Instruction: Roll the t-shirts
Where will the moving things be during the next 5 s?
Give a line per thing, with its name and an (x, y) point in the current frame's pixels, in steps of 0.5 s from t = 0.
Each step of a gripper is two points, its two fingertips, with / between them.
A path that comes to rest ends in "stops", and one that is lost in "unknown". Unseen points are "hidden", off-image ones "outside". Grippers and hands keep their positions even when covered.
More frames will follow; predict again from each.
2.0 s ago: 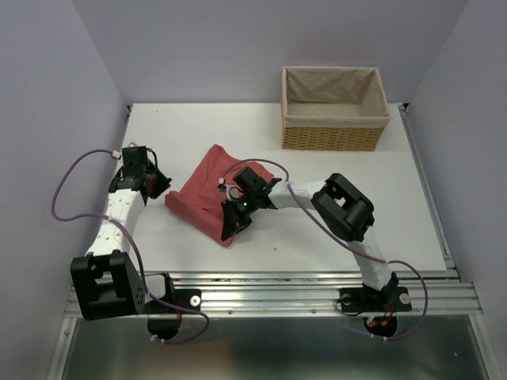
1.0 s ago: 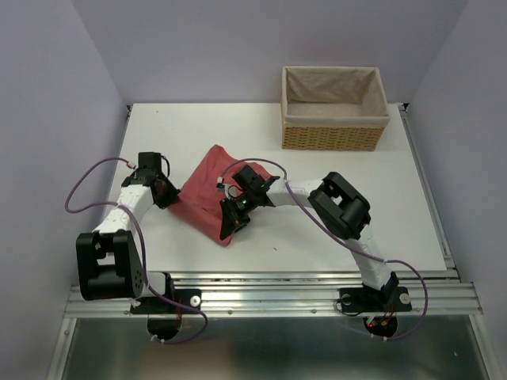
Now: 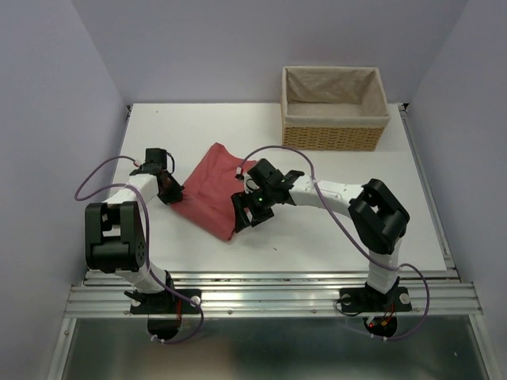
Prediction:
robot's left gripper: (180, 198)/(180, 198) (180, 197)/(180, 197) (181, 193)/(181, 193) (185, 189)/(185, 189) (185, 189)/(185, 189) (177, 183)/(182, 179) (156, 167)/(165, 160) (147, 180)/(156, 173) (150, 183)/(159, 176) (152, 190)/(171, 176) (160, 214)/(178, 199)
robot's right gripper: (236, 232)/(249, 227) (221, 222)/(221, 222) (226, 223)/(226, 223) (228, 217)/(228, 217) (202, 201)/(202, 201) (211, 205)/(211, 205) (199, 204)/(206, 199) (205, 228)/(214, 214) (216, 215)/(216, 215) (204, 220)/(204, 220) (204, 221)/(204, 221)

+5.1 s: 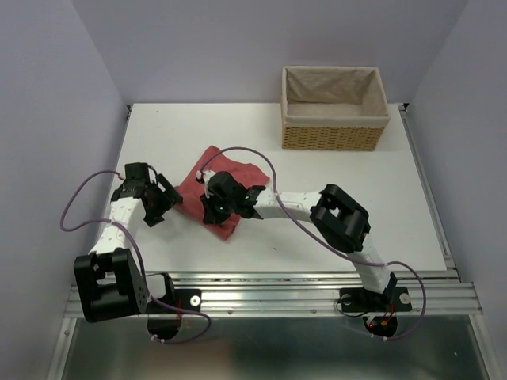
robot's left gripper: (163, 217)/(181, 202) (173, 209)/(187, 194) (176, 210)/(188, 196) (182, 207)/(183, 205) (179, 208)/(180, 206) (177, 209)/(179, 207) (176, 208)/(178, 206) (167, 202)/(179, 192) (158, 189)/(174, 178) (179, 195)/(179, 195) (186, 198)/(186, 198)
robot's right gripper: (204, 222)/(204, 222) (204, 225)/(204, 225) (205, 225)/(205, 225) (204, 223)/(214, 215) (205, 221)/(218, 204) (210, 240)/(219, 223) (212, 226)/(215, 222) (206, 231)/(209, 227) (206, 224)/(209, 222) (209, 229)/(212, 229) (212, 228)/(217, 227)

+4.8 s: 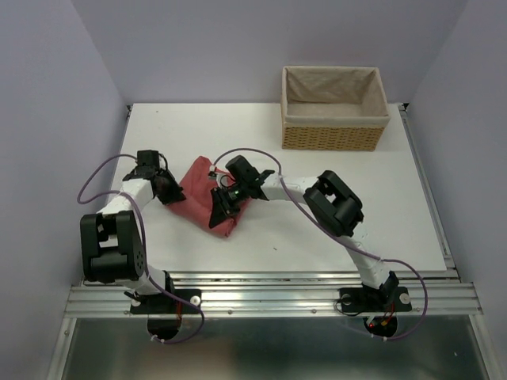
robot's left gripper: (184, 197)/(184, 197) (188, 198)/(188, 198) (189, 198)/(189, 198) (189, 197)/(189, 197) (184, 183)/(184, 183) (199, 199)/(199, 199) (207, 203)/(207, 203) (187, 190)/(187, 190) (179, 204)/(179, 204) (163, 176)/(163, 176) (160, 176)/(160, 176)
robot's right gripper: (210, 227)/(212, 227) (217, 222)/(231, 220) (222, 212)/(224, 211) (226, 216)/(226, 216) (230, 214)/(230, 214) (224, 211)/(224, 211) (224, 212)/(224, 212) (227, 215)/(227, 215) (227, 215)/(227, 215) (231, 214)/(231, 214) (226, 203)/(226, 203)

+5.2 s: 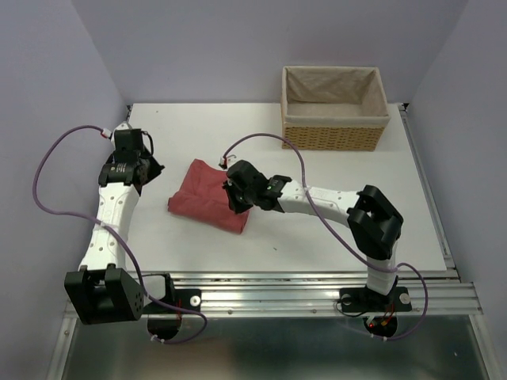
red t-shirt: (215, 196) (215, 196) (215, 196) (215, 196) (213, 195) (210, 193) (206, 197) (205, 201) stops
robot's left gripper: (156, 171)/(156, 171) (153, 173)/(153, 173) (143, 169)/(143, 169) (144, 169)/(144, 169) (146, 170)/(146, 170) (156, 180)/(157, 179) (155, 202)/(175, 187) (168, 214)/(183, 197) (179, 205)/(179, 205) stops
robot's right gripper: (230, 205)/(230, 205) (237, 215)/(237, 215) (215, 229)/(227, 214) (227, 235)/(235, 215) (220, 225)/(224, 216) (216, 219)/(218, 216) (211, 221)/(213, 220) (211, 225)/(212, 224) (208, 226)/(217, 220) (209, 227)/(224, 207) (213, 234)/(220, 220)

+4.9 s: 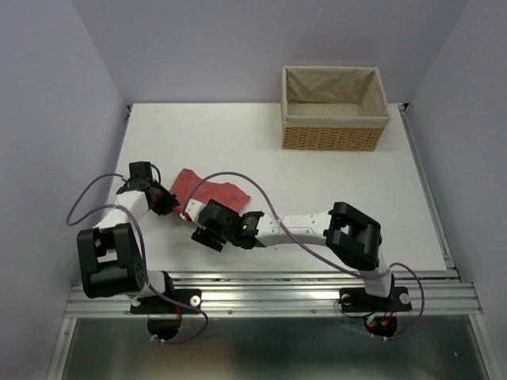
robot's left gripper: (175, 207)/(177, 205) (173, 204)/(177, 199) (160, 190)/(176, 176) (176, 190)/(176, 190) (181, 196)/(181, 196) (185, 196)/(185, 196) (186, 195)/(186, 195) (185, 192)/(185, 192) (178, 178)/(178, 178) (187, 201)/(187, 201) (182, 202)/(182, 202)
robot's right gripper: (211, 237)/(221, 216) (214, 229)/(215, 228) (216, 223)/(217, 222) (219, 226)/(220, 226) (221, 225)/(222, 224) (226, 212)/(239, 207) (226, 206)/(226, 206) (235, 211)/(235, 211) (235, 210)/(235, 210) (235, 209)/(235, 209) (200, 189)/(200, 189)

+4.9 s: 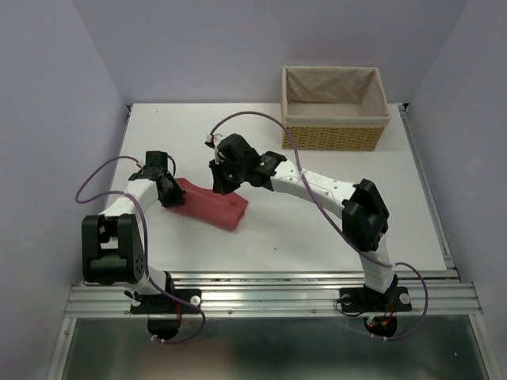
robot's left gripper: (182, 202)/(182, 202) (182, 203)/(182, 203) (183, 203)/(183, 203) (182, 188)/(182, 188) (173, 171)/(176, 169) (170, 174)/(173, 172) (171, 179)/(174, 178) (172, 179)/(174, 178) (180, 197)/(182, 196) (183, 199)/(184, 199) (186, 198)/(187, 197)
robot's right gripper: (213, 192)/(213, 192) (202, 209)/(202, 209) (214, 203)/(214, 203) (228, 212)/(228, 212) (215, 232)/(226, 212) (221, 232)/(228, 215) (217, 217)/(218, 216) (215, 212)/(216, 212) (217, 214)/(217, 214) (220, 209)/(220, 209) (222, 202)/(235, 199)

